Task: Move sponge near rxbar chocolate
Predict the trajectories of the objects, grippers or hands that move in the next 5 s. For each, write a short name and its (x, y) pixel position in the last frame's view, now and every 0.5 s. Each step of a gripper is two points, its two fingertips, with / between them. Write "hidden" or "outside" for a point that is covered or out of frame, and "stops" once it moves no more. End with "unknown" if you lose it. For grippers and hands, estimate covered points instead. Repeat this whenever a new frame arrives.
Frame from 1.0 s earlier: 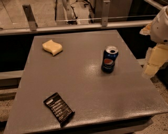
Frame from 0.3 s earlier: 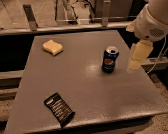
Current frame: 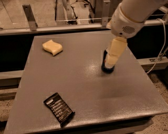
robot gripper with yellow fingers: (108, 66)/(107, 27) (94, 62)/(96, 25) (83, 59)/(87, 23) (64, 55)/(69, 25) (49, 55)/(56, 27) (43, 56)/(53, 31) (39, 59)/(51, 35) (43, 57)/(52, 39) (47, 53)/(51, 44) (48, 50)/(52, 42) (49, 55)/(53, 46)

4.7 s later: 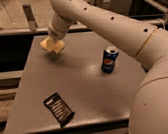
yellow sponge: (52, 45) (52, 52) (52, 60) (51, 71) (50, 77) (49, 79) (49, 79) (50, 80) (51, 81) stops
robot gripper with yellow fingers: (49, 51)/(53, 42) (49, 58)/(53, 48) (49, 67)/(53, 56) (48, 78)/(52, 66) (47, 85)/(51, 72) (47, 88)/(51, 75) (46, 87)/(51, 74) (49, 90)/(55, 65) (51, 93)/(59, 56) (63, 78)/(74, 40) (75, 62)/(88, 24)

